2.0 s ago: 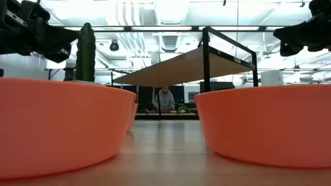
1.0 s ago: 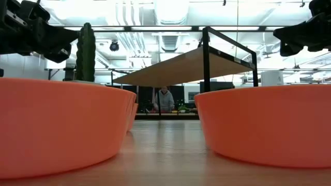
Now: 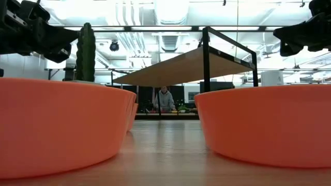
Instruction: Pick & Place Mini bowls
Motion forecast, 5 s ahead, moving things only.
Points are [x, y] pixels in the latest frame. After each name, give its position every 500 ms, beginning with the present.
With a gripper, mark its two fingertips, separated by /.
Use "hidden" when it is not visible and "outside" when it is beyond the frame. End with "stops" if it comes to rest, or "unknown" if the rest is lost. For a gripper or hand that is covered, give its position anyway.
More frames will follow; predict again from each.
green mini bowl: hidden hidden hidden hidden hidden hidden hidden hidden [279, 1] [231, 5] [216, 16]
robot's right gripper: [274, 33]/[274, 33] outside outside outside outside outside outside outside [309, 16]/[309, 16] [232, 10]/[232, 10] [215, 45]/[215, 45]

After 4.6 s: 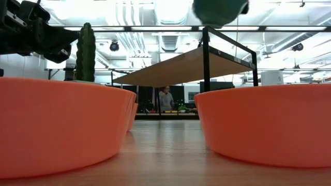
green mini bowl: [219, 6] [215, 19] [211, 31] [207, 44] stops
orange mini bowl: [282, 126] [282, 126] [282, 126] [282, 126] [282, 126] [282, 126] [282, 126] [282, 126] [282, 126] [282, 126] [276, 107]
robot's right gripper: [224, 15]/[225, 16] [213, 48]/[213, 48] [210, 51]/[210, 51] [212, 51]/[212, 51] [209, 51]/[210, 56] [194, 27]/[195, 33] outside/[192, 3] outside outside/[293, 20] outside/[328, 96] outside

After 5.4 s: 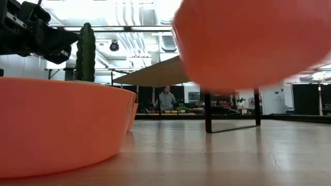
orange mini bowl: [254, 35] hidden [152, 15] [155, 46] [158, 61] [158, 63] [157, 66] stops
robot's right gripper: outside outside [164, 2]/[164, 2] [164, 42]/[164, 42] [165, 55]/[165, 55] [168, 62]/[168, 62] [166, 60]/[165, 60] [159, 27]/[158, 26] outside outside outside/[137, 1]

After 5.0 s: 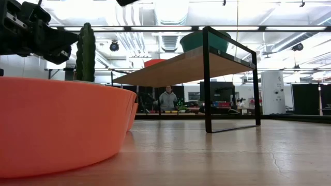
robot's left gripper: [78, 41]/[78, 41] [78, 41]/[78, 41] [78, 41]/[78, 41] [78, 41]/[78, 41] [78, 41]/[78, 41] [78, 41]/[78, 41] [78, 41]/[78, 41] [78, 41]/[78, 41] [78, 32]/[78, 32] [81, 18]/[79, 15] [79, 17]/[75, 1]
robot's right gripper: outside/[137, 1] outside outside outside [280, 12]/[280, 12] [284, 42]/[284, 42] stops

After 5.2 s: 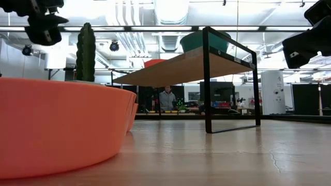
green mini bowl: hidden hidden hidden hidden hidden hidden hidden hidden hidden [50, 58] [98, 0]
robot's left gripper: [69, 23]/[65, 5] [18, 45]/[8, 23] [26, 44]/[8, 23] [31, 74]/[14, 67] [35, 83]/[23, 77] [29, 94]/[18, 91] [29, 90]/[19, 87] [12, 95]/[1, 95] [9, 90]/[9, 90] [42, 26]/[41, 26] outside

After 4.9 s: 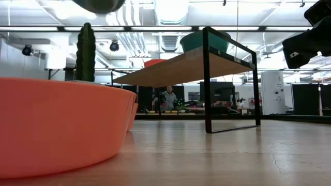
green mini bowl: [98, 0] hidden hidden [200, 25] [202, 30] [203, 38] stops
robot's left gripper: outside outside outside [193, 15]/[193, 15] [196, 19]/[196, 19] [195, 29]/[195, 29] [195, 29]/[194, 29] [197, 12]/[197, 12] [196, 19]/[195, 19] [150, 23]/[149, 22] [91, 18]/[88, 15]

